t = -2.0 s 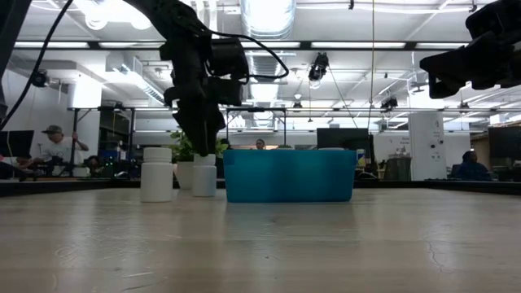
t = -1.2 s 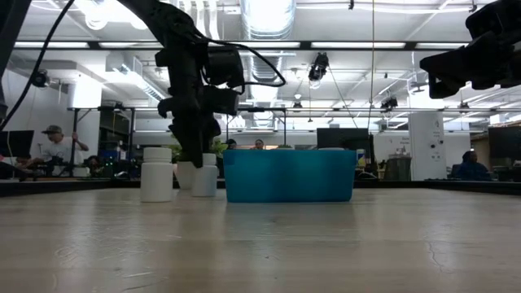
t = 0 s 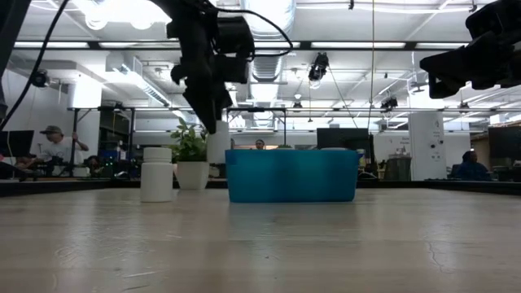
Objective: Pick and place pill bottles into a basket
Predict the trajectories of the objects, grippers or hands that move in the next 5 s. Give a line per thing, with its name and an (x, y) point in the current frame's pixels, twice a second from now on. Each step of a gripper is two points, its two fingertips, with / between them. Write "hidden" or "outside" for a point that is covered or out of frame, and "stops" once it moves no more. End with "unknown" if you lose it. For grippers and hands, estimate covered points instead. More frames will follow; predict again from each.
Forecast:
white pill bottle: (218, 142) (228, 122) (241, 111) (248, 125) (251, 139) (255, 147) (253, 158) (254, 160) hidden hidden hidden
robot's left gripper: (219, 135)/(214, 133) (228, 113)/(223, 110) (240, 103)/(233, 98) (247, 123)/(239, 119) (252, 130)/(245, 127) (255, 138)/(247, 136) (253, 148)/(246, 147) (256, 147)/(249, 147) (255, 150)/(247, 150) (257, 163)/(250, 164) (257, 163)/(249, 164)

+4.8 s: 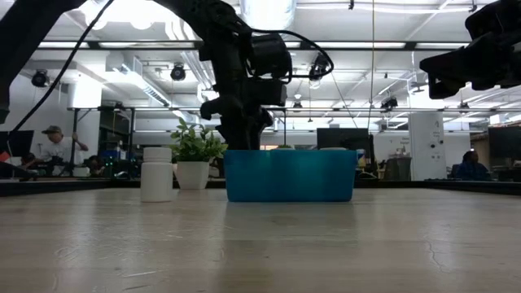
robot's left gripper: (256, 163)/(249, 164) (259, 162)/(250, 164) (260, 154)/(251, 157) (252, 143)/(243, 144) (234, 99)/(224, 95) (194, 117)/(181, 110) (184, 126)/(169, 120) (175, 138)/(158, 136) (175, 137)/(158, 135) (170, 144)/(153, 141) (172, 144)/(155, 142)

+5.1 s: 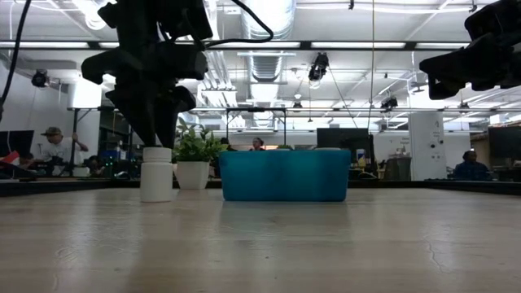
white pill bottle: (157, 175) (157, 175) (157, 175) (157, 175) (157, 175) (160, 174) (177, 143) (199, 132) (221, 128) (237, 131) (242, 145)
robot's left gripper: (172, 144)/(155, 142) (173, 144)/(156, 142) (170, 148)/(152, 147) (172, 154)/(155, 154) (171, 160)/(154, 159) (170, 162)/(157, 162) (182, 139)/(169, 138) (211, 103)/(199, 101) (230, 116)/(221, 116) (244, 121)/(235, 119) (244, 144)/(234, 143)

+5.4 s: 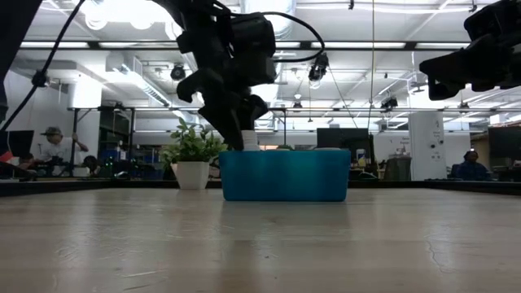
white pill bottle: (247, 156) (247, 165) (248, 171) (250, 173) (250, 173) hidden hidden hidden hidden hidden hidden
teal plastic basket: (285, 175) (285, 175) (285, 175) (285, 175) (282, 175) (273, 175) stops
robot's left gripper: (253, 148)/(242, 147) (252, 160)/(242, 159) (254, 159)/(244, 159) (258, 171)/(248, 172) (255, 170)/(245, 170) (257, 172)/(242, 172) (262, 158)/(250, 157) (259, 143)/(247, 140) (248, 84)/(238, 81) (204, 49)/(201, 48) (173, 42)/(171, 41)

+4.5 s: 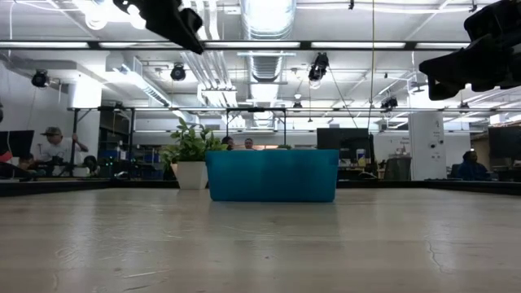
robot's left gripper: (204, 49)/(201, 48) (173, 42)/(171, 41) (166, 52)/(164, 51) (159, 52)/(158, 52) (146, 52)/(145, 52) (119, 43)/(116, 42) (101, 39)/(97, 37) (113, 45)/(110, 44) (116, 48)/(113, 46) (110, 47)/(107, 45) (111, 66)/(107, 64)

